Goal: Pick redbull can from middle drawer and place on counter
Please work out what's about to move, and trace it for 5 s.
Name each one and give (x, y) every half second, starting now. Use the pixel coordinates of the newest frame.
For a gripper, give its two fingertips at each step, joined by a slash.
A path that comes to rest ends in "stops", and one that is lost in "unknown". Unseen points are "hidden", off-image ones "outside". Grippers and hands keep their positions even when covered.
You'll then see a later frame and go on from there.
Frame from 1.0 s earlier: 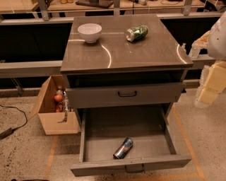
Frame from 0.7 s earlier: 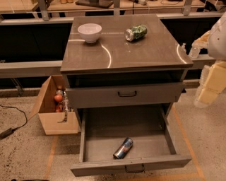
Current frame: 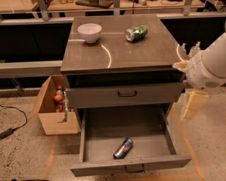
robot gripper with yellow fingers: (173, 66)/(185, 118) (150, 81)/(169, 126) (140, 92)/(166, 131) (138, 95)/(165, 134) (129, 109)/(159, 141) (120, 119)/(152, 145) (115, 123)/(146, 145) (112, 126)/(141, 147) (111, 129)/(138, 152) (111, 134)/(134, 154) (114, 137)/(133, 153)

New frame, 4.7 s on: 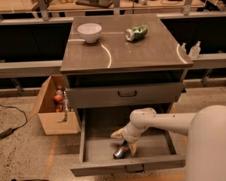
blue and silver Red Bull can: (123, 148) (125, 147) (128, 146) (132, 144) (141, 138) (149, 130) (160, 117) (170, 97) (173, 74) (170, 55) (164, 39)
robot gripper with yellow fingers: (111, 136)/(133, 155) (116, 138)/(133, 153) (121, 140)/(133, 151) (128, 139)/(137, 148) (136, 133)/(144, 142) (144, 124)/(152, 135) (156, 111)/(163, 122) (166, 91)/(173, 103) (169, 68)/(175, 80) (167, 48)/(171, 57) (158, 43)/(160, 47)

